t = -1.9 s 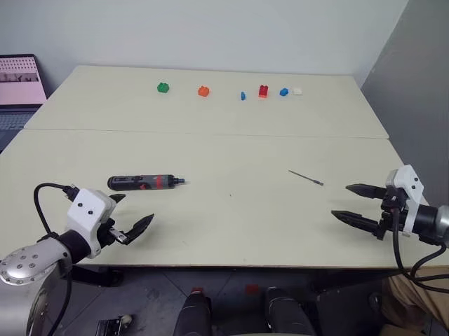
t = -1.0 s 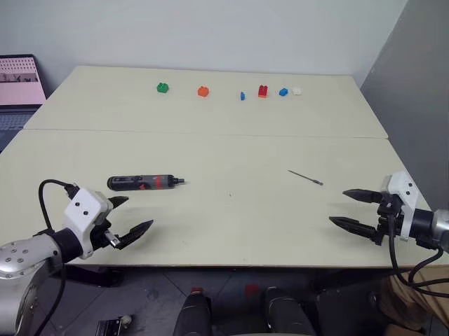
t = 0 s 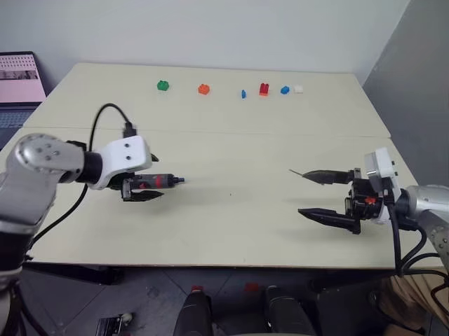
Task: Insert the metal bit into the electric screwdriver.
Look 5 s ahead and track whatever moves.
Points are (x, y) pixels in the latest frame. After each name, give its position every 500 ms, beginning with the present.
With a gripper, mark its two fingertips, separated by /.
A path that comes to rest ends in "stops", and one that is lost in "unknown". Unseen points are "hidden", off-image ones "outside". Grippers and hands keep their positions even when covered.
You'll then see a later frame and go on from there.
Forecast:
black and red electric screwdriver: (144, 182) (142, 182) (144, 181) (145, 180) (144, 180) (144, 180) (144, 180) (145, 181) (170, 166) (237, 143) (255, 163)
left gripper: (159, 160)/(165, 193) (157, 162)/(161, 188) (165, 171)/(169, 193) (171, 171)/(175, 192) (169, 171)/(172, 192) (167, 171)/(170, 192) (168, 173)/(170, 189) (170, 174)/(171, 186) (188, 150)/(194, 159) (243, 123)/(248, 132) (253, 144)/(260, 152)
right gripper: (302, 176)/(297, 210) (284, 178)/(283, 215) (281, 175)/(285, 213) (282, 175)/(288, 213) (280, 174)/(286, 211) (277, 172)/(284, 210) (277, 172)/(284, 210) (278, 172)/(285, 211) (283, 171)/(289, 209) (288, 167)/(290, 205) (292, 167)/(290, 205)

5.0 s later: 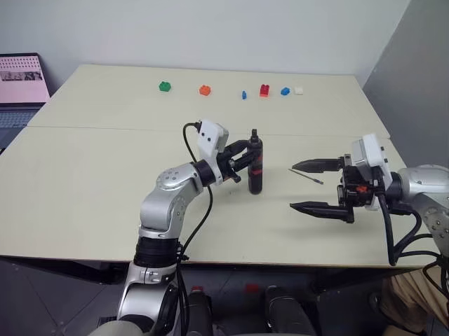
black and red electric screwdriver: (255, 163) (262, 173) (263, 174) (264, 175) (266, 176) (268, 176) (261, 167) (255, 161) (254, 161) (252, 162) (245, 157)
thin metal bit: (307, 176) (307, 176) (307, 177) (308, 177) (310, 177) (310, 178) (310, 177) (308, 176) (307, 175) (306, 174) (297, 150)
left gripper: (253, 144)/(260, 152) (262, 153)/(267, 165) (262, 154)/(268, 167) (262, 155)/(269, 169) (265, 155)/(272, 169) (269, 155)/(276, 169) (261, 147)/(268, 161) (254, 143)/(262, 156) (253, 143)/(262, 157) (252, 144)/(261, 157) (243, 139)/(253, 152)
right gripper: (292, 167)/(290, 205) (292, 173)/(290, 211) (298, 170)/(294, 206) (304, 168)/(297, 202) (315, 162)/(306, 190) (317, 161)/(308, 185) (312, 163)/(305, 184) (310, 165)/(303, 185) (308, 170)/(303, 182) (305, 172)/(303, 176) (297, 148)/(295, 151)

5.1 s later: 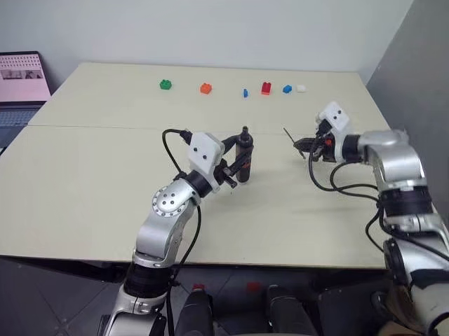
black and red electric screwdriver: (243, 156) (245, 163) (241, 159) (235, 154) (234, 153) (234, 152) (230, 150) (225, 146) stops
thin metal bit: (295, 144) (285, 104) (272, 94) (245, 92) (237, 93) (237, 95) (234, 91) (225, 87) stops
left gripper: (241, 137)/(251, 150) (241, 144)/(253, 154) (236, 140)/(249, 150) (228, 135)/(242, 145) (227, 134)/(241, 144) (227, 134)/(241, 143) (223, 132)/(237, 140) (217, 128)/(232, 137) stops
right gripper: (295, 142)/(293, 146) (284, 105)/(281, 108) (272, 95)/(269, 98) (246, 92)/(242, 96) (237, 94)/(234, 97) (238, 97)/(234, 100) (234, 92)/(231, 95) (226, 88)/(223, 91) stops

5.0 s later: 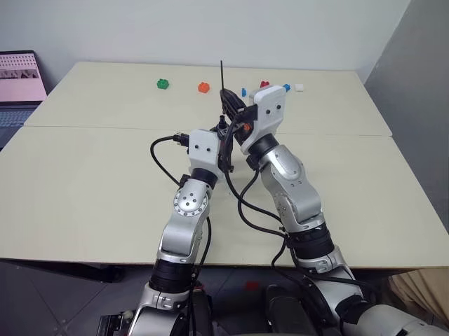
black and red electric screwdriver: (223, 146) (222, 146) (222, 146) (222, 146) (222, 146) (222, 146) (222, 146) (223, 146) (224, 146) (219, 140) (214, 132)
thin metal bit: (222, 88) (222, 92) (219, 92) (219, 89) (220, 91) (220, 94) (220, 97) (221, 100) (222, 100) (229, 97) (240, 93)
left gripper: (215, 127)/(230, 136) (214, 128)/(229, 136) (215, 128)/(229, 136) (215, 128)/(230, 136) (215, 128)/(230, 136) (215, 128)/(230, 136) (215, 128)/(230, 136) (215, 128)/(231, 136) (216, 128)/(232, 136) (216, 121)/(230, 131) (217, 112)/(229, 125)
right gripper: (224, 89)/(220, 92) (222, 92)/(219, 95) (220, 93)/(216, 96) (221, 90)/(217, 93) (221, 91)/(217, 94) (221, 93)/(217, 96) (221, 97)/(217, 99) (222, 102)/(218, 106) (246, 84)/(222, 98) (271, 91)/(246, 113) (297, 103)/(275, 131)

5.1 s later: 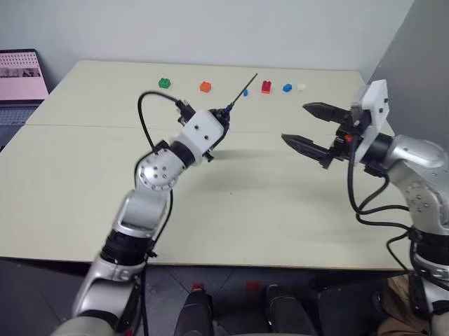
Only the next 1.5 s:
black and red electric screwdriver: (213, 131) (214, 158) (224, 171) (223, 171)
thin metal bit: (242, 92) (265, 160) (270, 183) (269, 182)
left gripper: (217, 111)/(229, 123) (233, 153)/(234, 166) (242, 171)/(242, 189) (218, 127)/(220, 158)
right gripper: (302, 106)/(281, 135) (325, 149)/(319, 188) (331, 163)/(328, 200) (335, 164)/(331, 197)

